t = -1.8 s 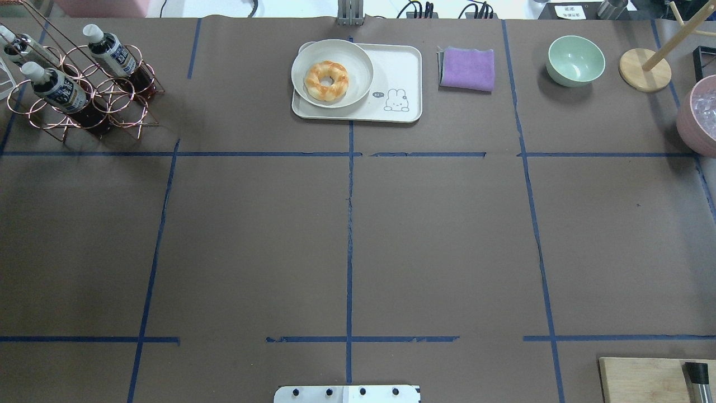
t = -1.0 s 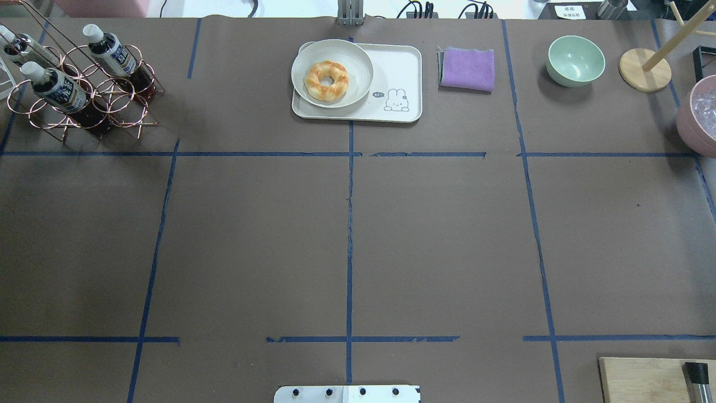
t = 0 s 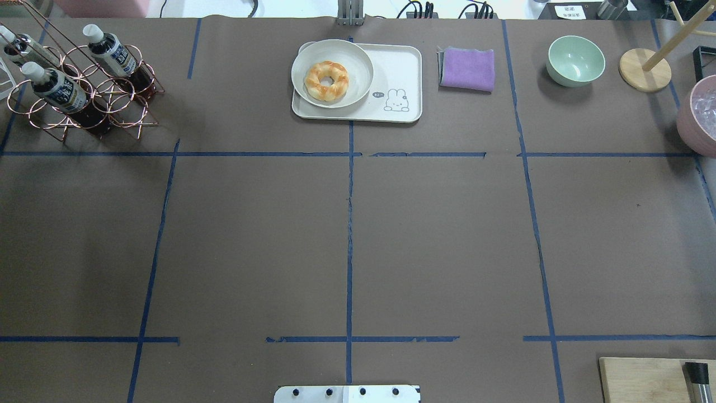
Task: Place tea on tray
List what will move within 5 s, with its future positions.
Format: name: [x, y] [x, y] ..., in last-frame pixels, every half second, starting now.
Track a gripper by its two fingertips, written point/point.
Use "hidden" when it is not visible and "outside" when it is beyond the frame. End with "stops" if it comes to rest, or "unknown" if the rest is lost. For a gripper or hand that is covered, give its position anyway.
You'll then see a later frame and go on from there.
robot's left gripper: outside outside outside/[24, 69] [10, 71]/[48, 74] [19, 68]/[56, 71] [27, 66]/[62, 68] [27, 66]/[60, 69] [25, 67]/[59, 70] [31, 67]/[56, 69] [37, 65]/[53, 67] [36, 61]/[52, 63]

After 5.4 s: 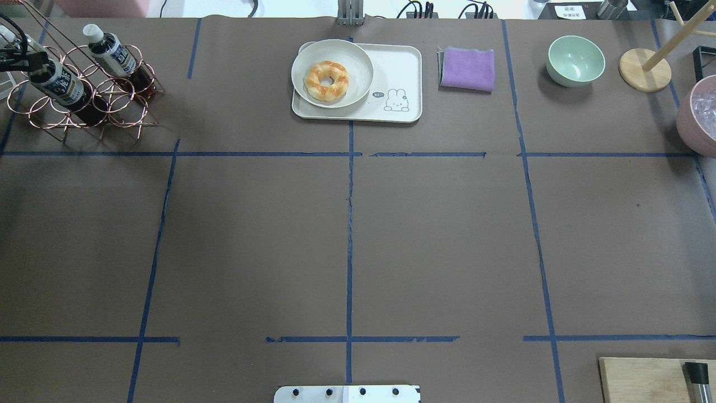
dark tea bottle with white cap: [66, 91] [60, 84] [54, 78] [47, 72] [40, 67] [39, 65] [87, 94] [136, 122] [207, 148] [286, 158] [333, 154]
robot's left gripper: [31, 57]/[47, 58] [26, 51]/[42, 53] [14, 44]/[30, 45] [4, 35]/[21, 36] outside/[10, 26] outside outside/[1, 25] [77, 75]/[97, 76] [183, 104]/[203, 106] [278, 120]/[297, 121] [327, 124]/[345, 124]

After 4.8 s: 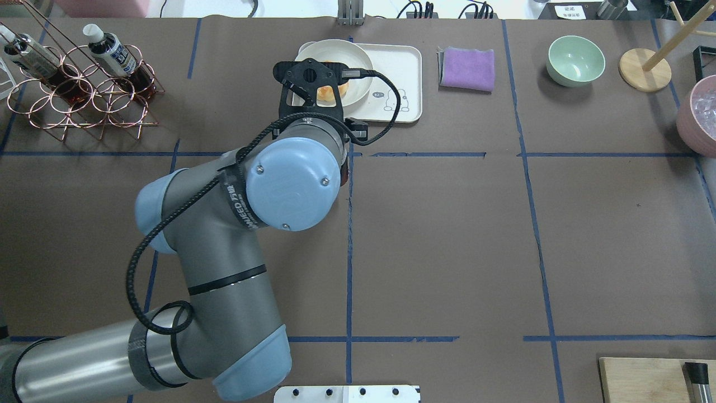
dark tea bottle with white cap: [333, 154] hidden hidden hidden hidden [351, 166] stops
robot's left gripper: [315, 120]/[333, 121] [335, 131]/[353, 131] [337, 139]/[354, 140] [338, 141]/[356, 141] [330, 142]/[359, 143] [318, 136]/[371, 139] [219, 136]/[273, 144] [97, 146]/[151, 160] outside outside outside

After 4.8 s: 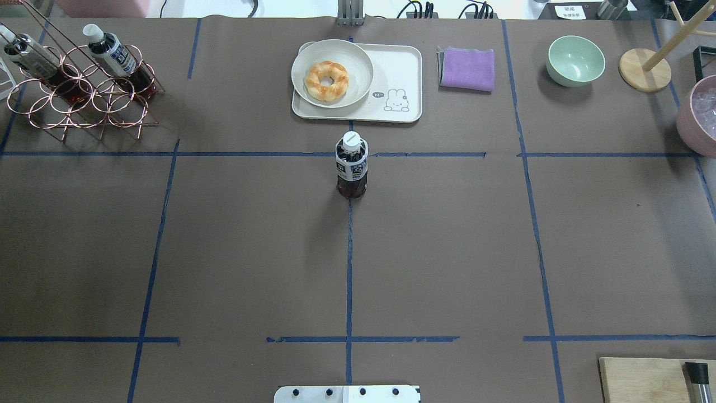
robot's right gripper: outside outside [657, 138]/[697, 128] [514, 133]/[559, 129] [402, 136]/[451, 138] [329, 122]/[380, 126] [325, 130]/[371, 131] [331, 140]/[373, 138] [333, 149]/[367, 146] [336, 145]/[362, 142] [338, 141]/[363, 138]

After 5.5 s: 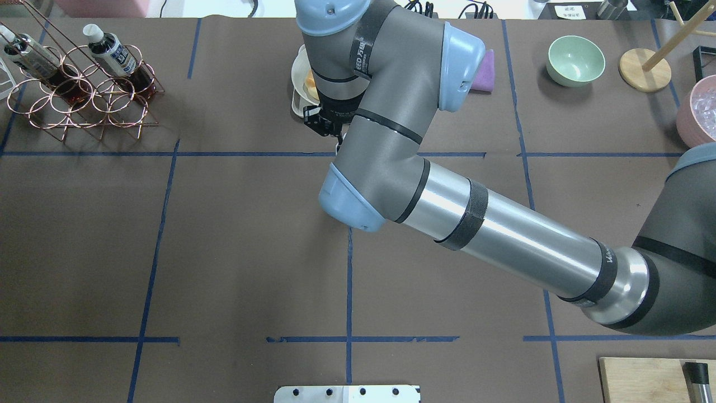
dark tea bottle with white cap: [351, 166] hidden [401, 69] stops
robot's right gripper: [342, 139]/[359, 138] [364, 90]/[382, 88] [395, 33]/[412, 32] [399, 31]/[415, 30] [399, 35]/[414, 34] [385, 35]/[420, 33] [381, 14]/[428, 14] [460, 17]/[508, 16] [621, 83]/[664, 68] outside outside

